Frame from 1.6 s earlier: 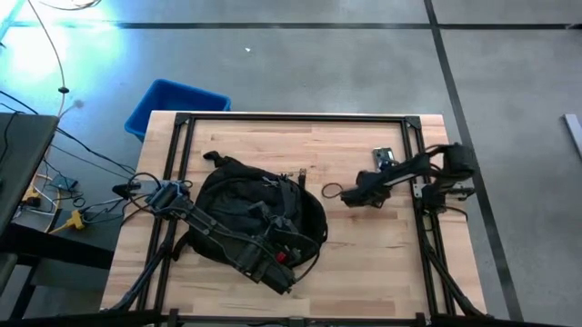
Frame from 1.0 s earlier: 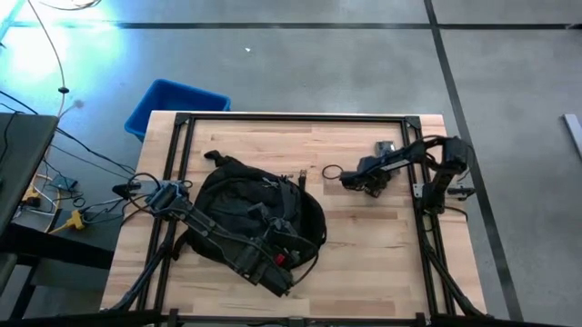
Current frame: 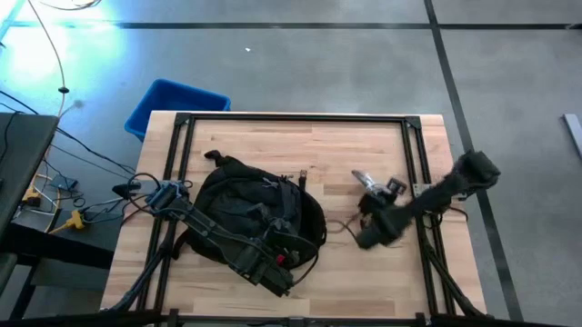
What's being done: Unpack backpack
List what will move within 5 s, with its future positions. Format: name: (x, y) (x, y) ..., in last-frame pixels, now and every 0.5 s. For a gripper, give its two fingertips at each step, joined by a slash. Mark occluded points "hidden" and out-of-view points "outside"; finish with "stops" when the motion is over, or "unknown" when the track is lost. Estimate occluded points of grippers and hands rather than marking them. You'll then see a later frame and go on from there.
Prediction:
black backpack: (257, 215) (261, 215) (268, 215) (271, 216) (271, 212) (285, 203) (296, 200) (296, 200) (294, 192) (294, 188) (302, 189)
small silver packet: (367, 182) (337, 206) hidden hidden hidden hidden hidden hidden hidden hidden hidden
robot's left gripper: (289, 216)/(289, 216) (293, 215)/(293, 215) (302, 211)/(302, 211) (305, 214)/(305, 214) (308, 209)/(308, 209) (335, 188)/(336, 192) (344, 173)/(347, 183) (306, 212)/(305, 222) (285, 235)/(282, 243) (297, 220)/(296, 229) (309, 213)/(309, 213)
robot's right gripper: (379, 193)/(379, 192) (347, 230)/(347, 229) (313, 219)/(314, 218) (324, 254)/(323, 242) (340, 268)/(337, 254) (331, 266)/(330, 251) (331, 269)/(331, 254) (325, 285)/(321, 271) (317, 237)/(320, 225) (323, 253)/(325, 240) (323, 251)/(327, 237)

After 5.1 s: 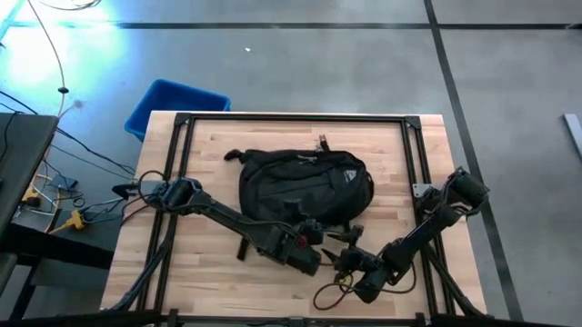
robot's left gripper: (313, 213)/(313, 213) (314, 217)/(314, 217) (313, 217)/(313, 217) (311, 215)/(311, 215) (302, 211)/(302, 211) (317, 234)/(318, 242) (319, 242)/(320, 253) (318, 231)/(319, 238) (314, 234)/(314, 234) (315, 234)/(315, 234) (306, 229)/(306, 229)
robot's right gripper: (322, 248)/(327, 235) (322, 236)/(326, 228) (325, 226)/(329, 219) (324, 231)/(324, 231) (331, 232)/(332, 232) (330, 231)/(330, 231) (330, 232)/(330, 232) (327, 235)/(327, 235) (326, 243)/(327, 240) (326, 247)/(327, 240) (336, 236)/(336, 236)

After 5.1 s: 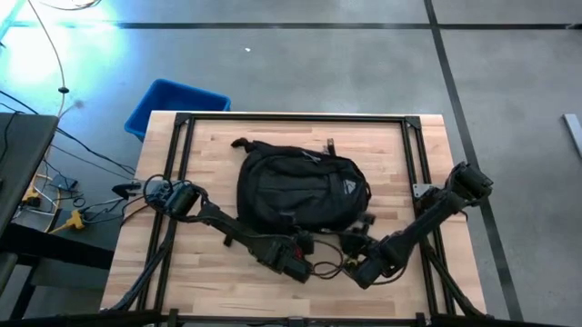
black backpack: (301, 188) (288, 179) (307, 190) (309, 191) (308, 190) (303, 197) (302, 197) (318, 198) (310, 197) (300, 194) (289, 191)
robot's left gripper: (302, 227)/(302, 227) (278, 207)/(278, 207) (260, 193)/(261, 200) (306, 252)/(307, 261) (324, 238)/(322, 247) (312, 252)/(312, 252) (288, 236)/(288, 236) (305, 242)/(305, 242) (281, 237)/(281, 237) (291, 249)/(291, 249) (268, 239)/(267, 244)
robot's right gripper: (343, 232)/(343, 232) (365, 232)/(365, 232) (337, 266)/(337, 266) (336, 258)/(336, 258) (336, 260)/(336, 260) (354, 236)/(354, 236) (352, 252)/(352, 251) (357, 267)/(357, 267) (360, 264)/(360, 264) (341, 259)/(342, 257) (326, 259)/(327, 244)

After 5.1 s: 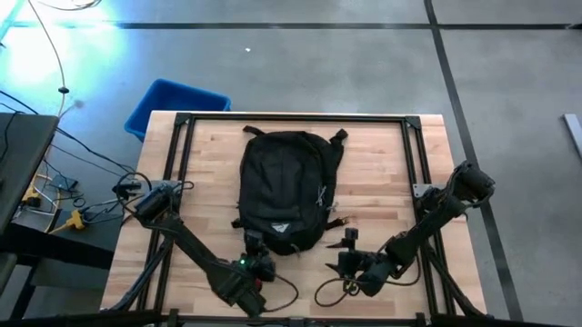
black backpack: (287, 191) (287, 189) (287, 186) (288, 181) (289, 177) (291, 182) (292, 189) stops
robot's left gripper: (269, 242)/(269, 249) (288, 250)/(287, 259) (292, 237)/(292, 246) (282, 228)/(282, 237) (282, 225)/(282, 226) (290, 236)/(290, 236) (295, 237)/(295, 237) (294, 245)/(294, 245) (290, 253)/(290, 253) (290, 256)/(290, 256) (285, 261)/(285, 261)
robot's right gripper: (325, 262)/(326, 247) (326, 264)/(326, 249) (327, 266)/(327, 250) (327, 267)/(327, 251) (327, 266)/(327, 251) (313, 257)/(316, 242) (301, 249)/(304, 238) (306, 241)/(306, 241) (312, 240)/(312, 240) (315, 240)/(315, 240) (331, 224)/(331, 223)

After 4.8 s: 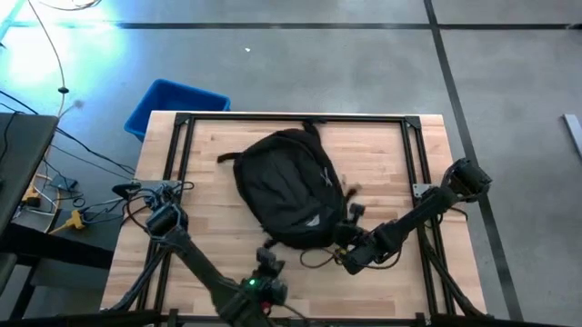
black backpack: (290, 188) (291, 198) (292, 203) (292, 204) (291, 203) (285, 209) (284, 217) (287, 218) (289, 217) (292, 210) (297, 209)
robot's left gripper: (285, 262)/(285, 262) (299, 255)/(299, 256) (311, 253)/(312, 263) (311, 256)/(311, 258) (295, 255)/(295, 255) (283, 256)/(283, 256) (297, 270)/(297, 270) (300, 270)/(300, 270) (308, 264)/(308, 264) (314, 256)/(314, 256) (311, 256)/(311, 256)
robot's right gripper: (330, 223)/(330, 223) (318, 256)/(318, 256) (320, 263)/(320, 263) (322, 262)/(322, 262) (333, 241)/(333, 241) (337, 237)/(337, 237) (319, 276)/(319, 271) (314, 278)/(312, 266) (312, 266)/(312, 265) (316, 263)/(316, 263) (321, 271)/(321, 271)

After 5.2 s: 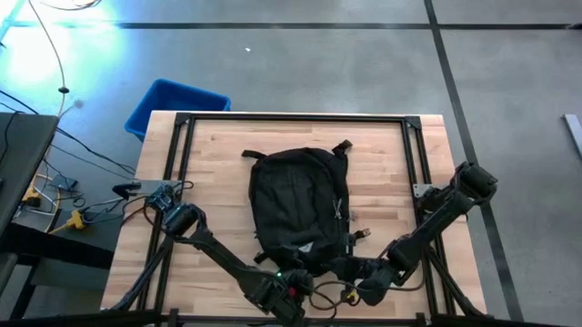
black backpack: (299, 209) (293, 206) (287, 203) (281, 200) (278, 211) (298, 206) (324, 212) (329, 216) stops
robot's left gripper: (310, 256)/(310, 256) (305, 264)/(305, 264) (302, 264)/(302, 264) (297, 257)/(297, 257) (297, 261)/(297, 261) (306, 245)/(306, 247) (296, 259)/(296, 267) (317, 268)/(319, 278) (323, 271)/(324, 276) (319, 280)/(319, 280) (326, 298)/(322, 305)
robot's right gripper: (323, 268)/(323, 268) (331, 238)/(331, 238) (336, 231)/(336, 231) (335, 227)/(335, 227) (327, 252)/(327, 252) (326, 277)/(326, 277) (321, 280)/(321, 280) (322, 281)/(320, 275) (323, 284)/(321, 275) (333, 283)/(331, 273) (333, 283)/(331, 270)

